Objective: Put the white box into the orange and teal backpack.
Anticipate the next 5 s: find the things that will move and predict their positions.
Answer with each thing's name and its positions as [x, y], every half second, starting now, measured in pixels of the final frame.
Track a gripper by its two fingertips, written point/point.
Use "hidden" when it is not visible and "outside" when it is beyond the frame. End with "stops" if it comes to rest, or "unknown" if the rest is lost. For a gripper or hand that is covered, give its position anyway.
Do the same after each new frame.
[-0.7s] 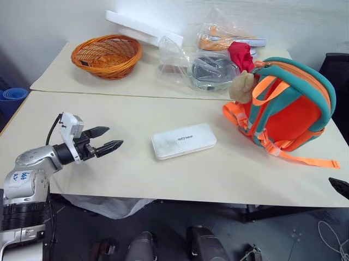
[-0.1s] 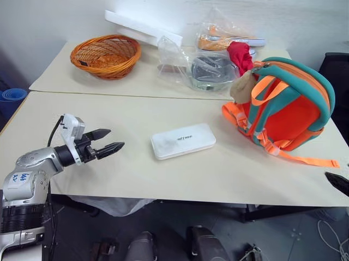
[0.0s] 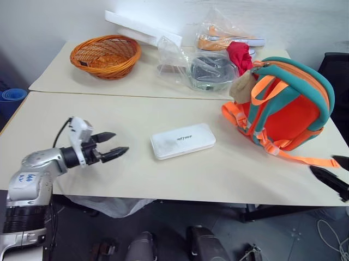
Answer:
white box: [183, 141] [183, 141] [181, 140] [180, 143] [180, 145] [182, 144] [178, 138] [170, 128] [161, 115] [155, 90] [159, 90]
orange and teal backpack: [286, 104] [286, 104] [286, 104] [286, 104] [286, 104] [286, 104] [285, 103] [283, 101] [279, 99] [258, 118] [249, 127]
beige plush zipper charm: [242, 87] [242, 87] [242, 87] [242, 87] [242, 87] [242, 87] [241, 86] [239, 84] [237, 81] [213, 111] [205, 129]
left gripper: [116, 134]/[129, 148] [134, 139]/[140, 146] [149, 142]/[149, 144] [146, 144]/[147, 144] [149, 144]/[152, 141] [162, 143]/[166, 140] [168, 141]/[171, 139] [161, 133]/[162, 130] [152, 120]/[154, 118] [145, 98]/[147, 97] [150, 97]/[152, 98]
right gripper: [309, 166]/[332, 156] [257, 150]/[268, 145] [212, 137]/[213, 135] [214, 144]/[215, 143] [214, 149]/[215, 148] [213, 150]/[214, 149] [223, 142]/[230, 140] [244, 119]/[267, 116] [231, 114]/[256, 112] [230, 146]/[245, 139] [231, 163]/[240, 152]

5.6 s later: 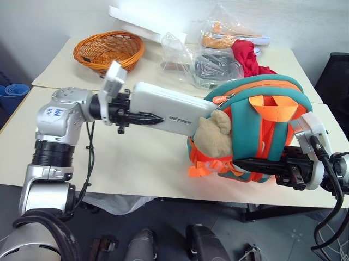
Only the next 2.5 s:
orange and teal backpack: [251, 127] [250, 125] [247, 125] [245, 125] [239, 127] [239, 123]
beige plush zipper charm: [213, 135] [210, 133] [207, 128] [203, 123] [183, 109] [171, 146]
left gripper: [163, 115]/[165, 120] [184, 113]/[186, 125] [196, 108]/[199, 129] [201, 108]/[203, 128] [174, 101]/[177, 109] [173, 142]/[172, 148]
right gripper: [232, 162]/[241, 153] [228, 158]/[237, 150] [224, 156]/[234, 148] [222, 154]/[232, 147] [225, 157]/[234, 150] [230, 155]/[239, 148]

